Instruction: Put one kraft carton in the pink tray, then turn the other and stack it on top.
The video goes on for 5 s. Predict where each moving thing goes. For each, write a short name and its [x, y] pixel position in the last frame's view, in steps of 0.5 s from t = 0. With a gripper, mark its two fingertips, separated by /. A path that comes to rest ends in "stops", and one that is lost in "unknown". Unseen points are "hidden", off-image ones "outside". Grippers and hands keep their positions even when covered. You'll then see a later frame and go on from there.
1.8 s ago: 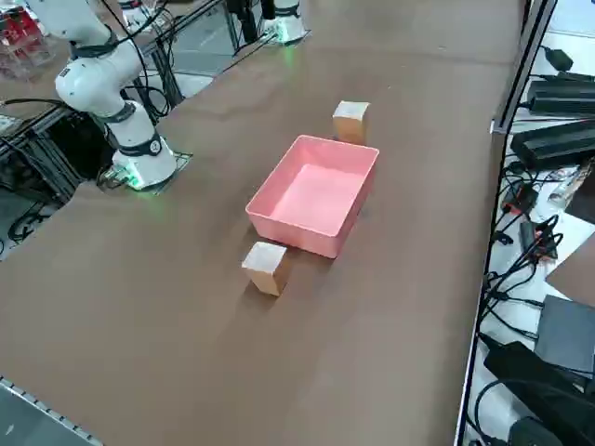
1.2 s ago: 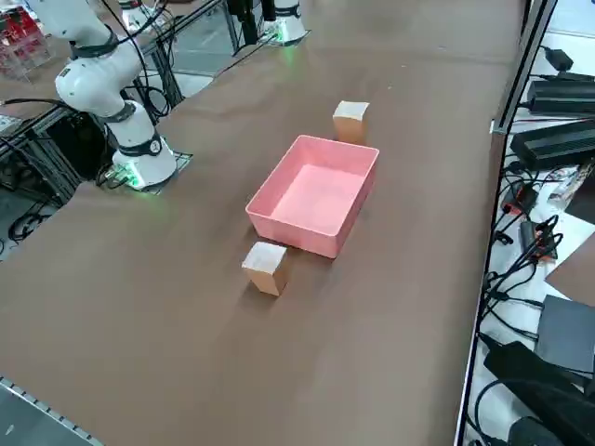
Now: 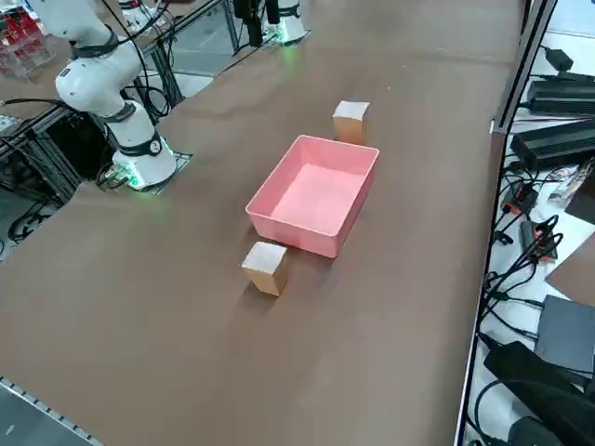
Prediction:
kraft carton with white interior: [351, 124] [351, 124] [351, 124] [351, 124] [351, 124] [351, 124] [354, 122] [357, 120] [357, 121] [346, 127] [335, 134]
gripper: [257, 45]/[275, 23] [286, 48]/[297, 28] [323, 61]/[332, 42] [346, 75]/[354, 57] [360, 92]/[365, 76] [360, 107]/[365, 92] [355, 123]/[360, 111] [359, 119]/[359, 118] [363, 103]/[363, 103] [348, 91]/[347, 91] [325, 104]/[325, 104]

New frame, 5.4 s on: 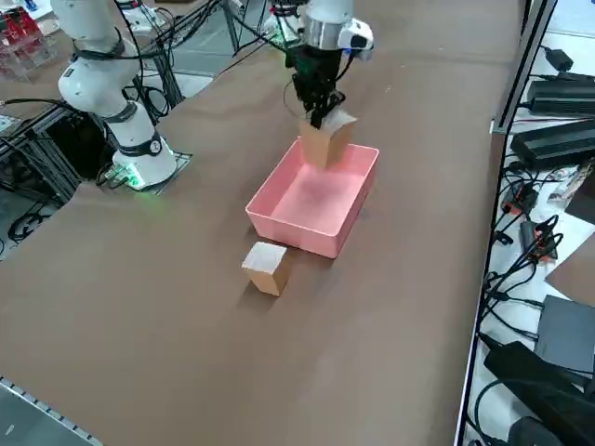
kraft carton with white interior: [327, 139] [317, 161] [311, 177] [311, 187] stops
gripper: [313, 127]/[312, 127] [302, 152]/[301, 152] [295, 174]/[295, 174] [298, 181]/[297, 181] [302, 188]/[299, 187] [307, 188]/[292, 183] [311, 156]/[280, 142] [306, 139]/[275, 122] [272, 180]/[257, 150] [259, 216]/[259, 185] [258, 241]/[270, 213]

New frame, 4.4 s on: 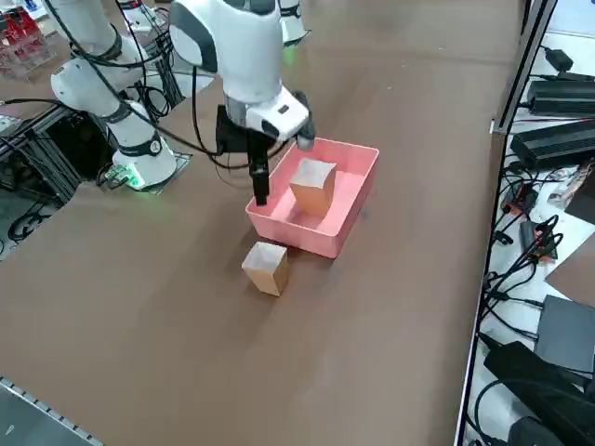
kraft carton with white interior: [266, 269] [266, 269] [266, 269] [266, 269] [266, 269] [268, 240] [269, 211] [281, 181] [296, 151] [311, 121] [312, 125]
gripper: [260, 206]/[257, 174] [258, 238]/[268, 209] [259, 250]/[271, 223] [262, 257]/[273, 232] [269, 260]/[274, 248] [273, 253]/[273, 252] [271, 209]/[271, 208] [280, 133]/[280, 132] [292, 109]/[292, 108] [301, 101]/[300, 100] [306, 113]/[305, 113]

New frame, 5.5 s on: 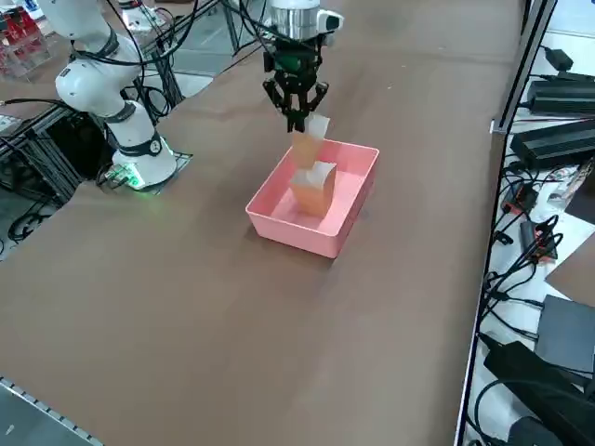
kraft carton with white interior: [309, 141] [310, 147] [312, 154] [313, 160] [313, 176] [313, 184] stops
gripper: [296, 132]/[296, 132] [295, 148]/[294, 148] [299, 145]/[298, 145] [301, 152]/[300, 152] [306, 165]/[299, 164] [317, 163]/[287, 159] [317, 131]/[282, 121] [317, 84]/[294, 67] [299, 68]/[301, 46] [273, 48]/[296, 30] [272, 45]/[298, 28]

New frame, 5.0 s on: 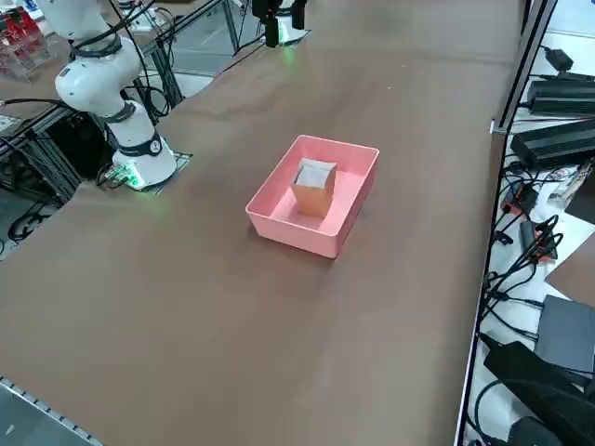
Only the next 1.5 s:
gripper: [272, 45]/[298, 28] [270, 29]/[292, 12] [260, 33]/[282, 14] [255, 42]/[275, 21]

